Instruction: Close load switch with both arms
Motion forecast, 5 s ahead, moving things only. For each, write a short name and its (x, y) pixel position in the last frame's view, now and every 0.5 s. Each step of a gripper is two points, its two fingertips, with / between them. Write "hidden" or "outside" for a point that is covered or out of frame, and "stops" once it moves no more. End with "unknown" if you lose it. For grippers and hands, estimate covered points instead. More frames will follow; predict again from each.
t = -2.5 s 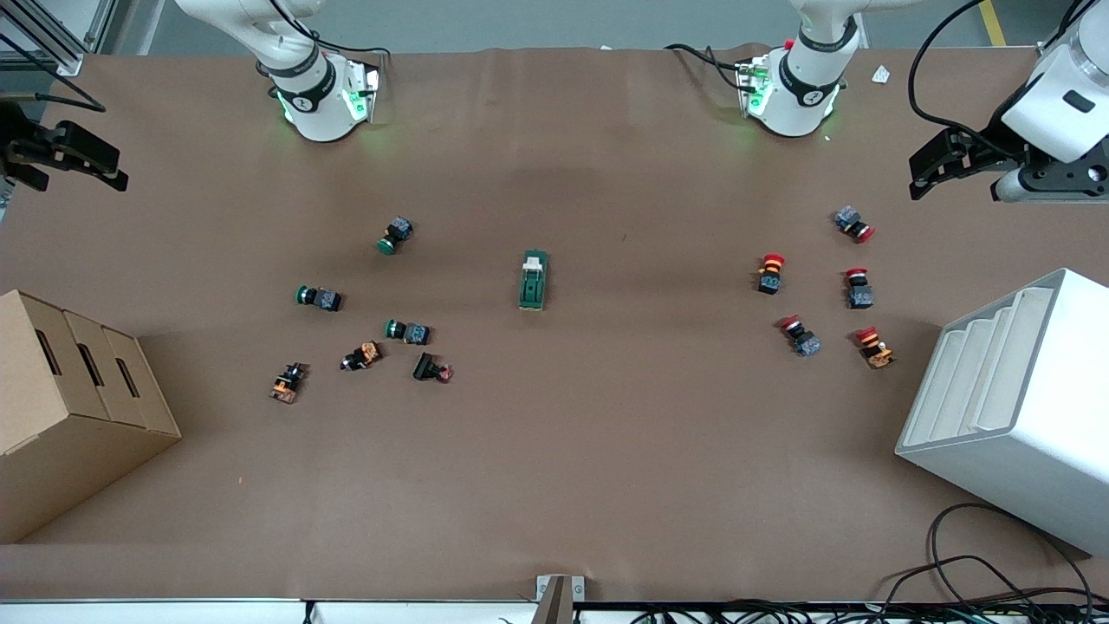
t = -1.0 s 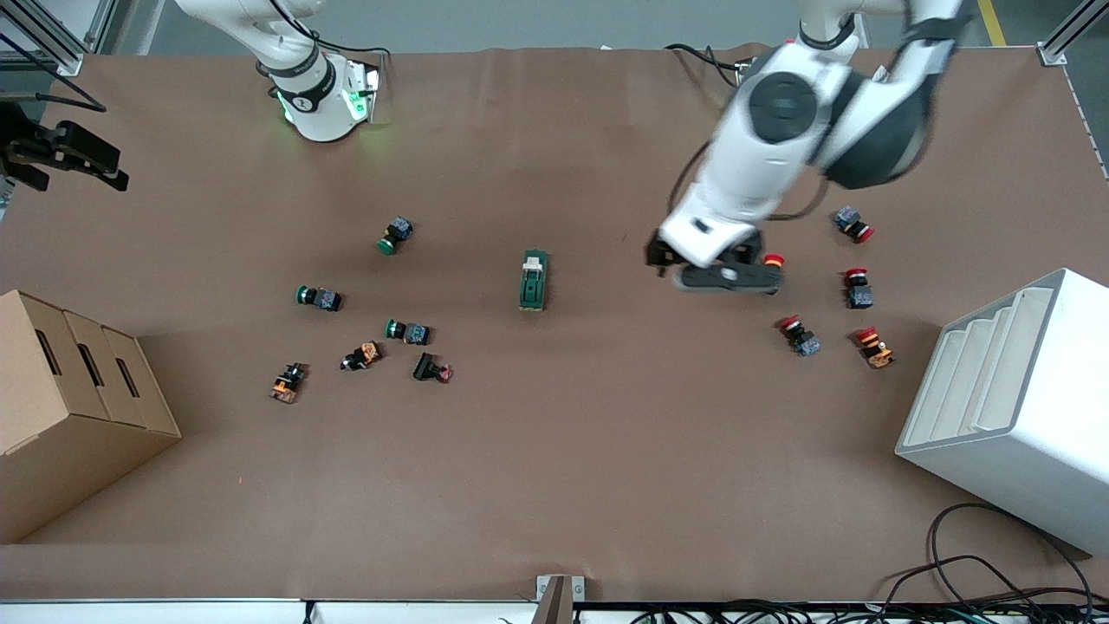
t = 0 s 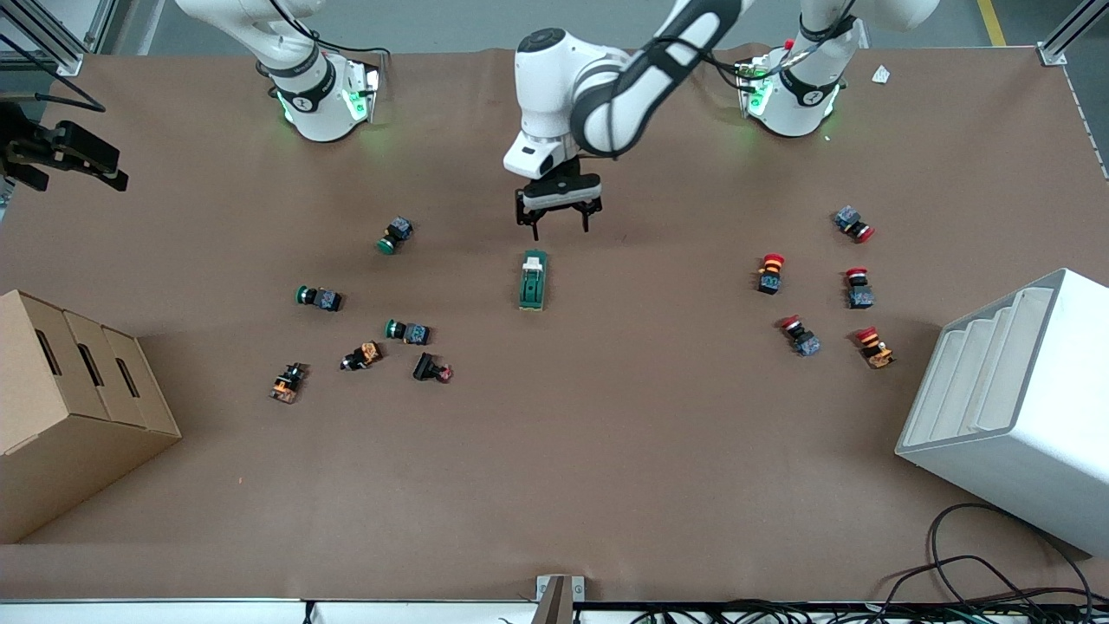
robot's left gripper: (538, 238)/(584, 230) (519, 231)/(562, 227) (521, 243)/(563, 242) (517, 249)/(558, 251) stops
robot's right gripper: (49, 185)/(124, 184) (48, 185)/(122, 185) (78, 233)/(148, 233) (153, 244)/(212, 258) (320, 260)/(364, 288) (463, 260)/(498, 290) (514, 263)/(546, 289) (523, 252)/(555, 276) (526, 257)/(558, 280) (530, 260)/(562, 283) (528, 271)/(560, 297)

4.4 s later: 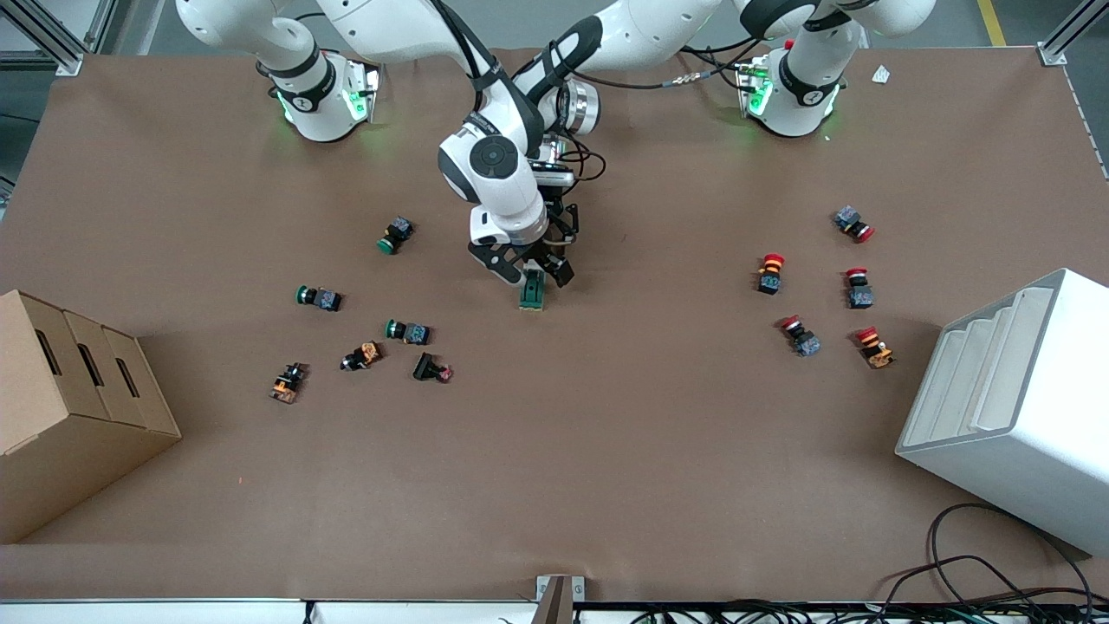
white load switch lever: (532, 265) (530, 269) hidden hidden hidden hidden hidden hidden (530, 302) stops
robot's right gripper: (530, 260)/(562, 283) (529, 265)/(561, 290) (521, 285)/(554, 311) (519, 277)/(554, 302) (527, 268)/(562, 292) (533, 279)/(569, 304) (525, 294)/(559, 320) (525, 301)/(559, 327) (497, 328)/(535, 352) (368, 341)/(417, 355) (204, 309)/(265, 313)

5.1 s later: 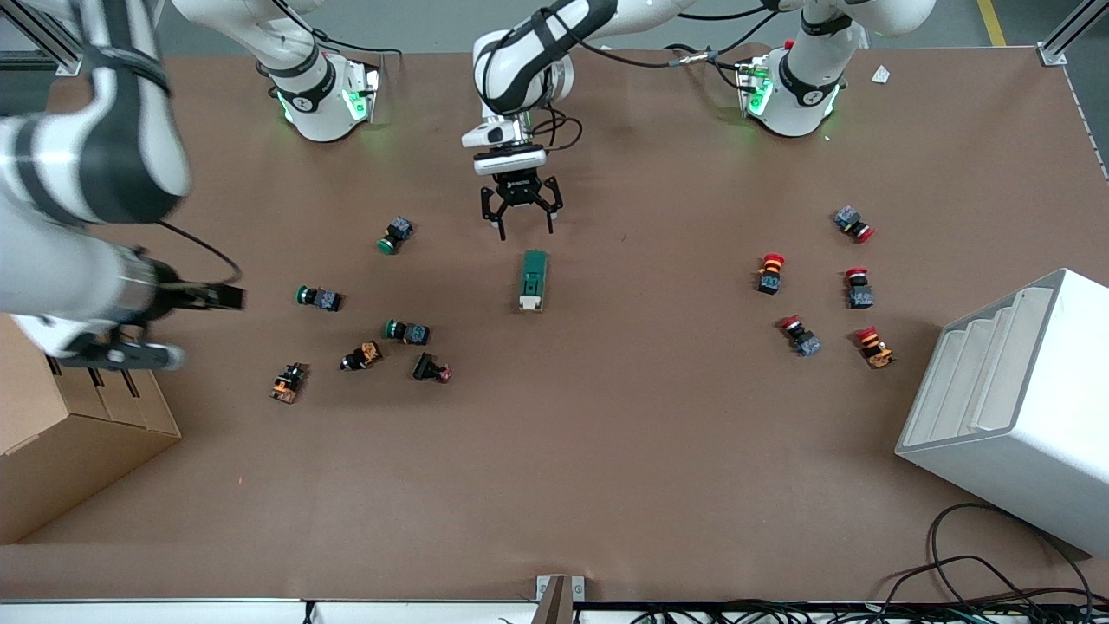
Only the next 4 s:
robot's left gripper: (506, 240)/(550, 234) (523, 246)/(573, 235) (614, 253)/(674, 234) (712, 289)/(777, 265) (834, 300)/(913, 288) (921, 269)/(1003, 261) (949, 213)/(1031, 214) (920, 185)/(999, 188) (921, 180)/(997, 184)
robot's right gripper: (172, 300)/(235, 301) (65, 270)/(134, 275) (44, 268)/(116, 274) (39, 242)/(111, 249) (19, 211)/(93, 221) (26, 177)/(101, 184) (37, 173)/(111, 179) stops

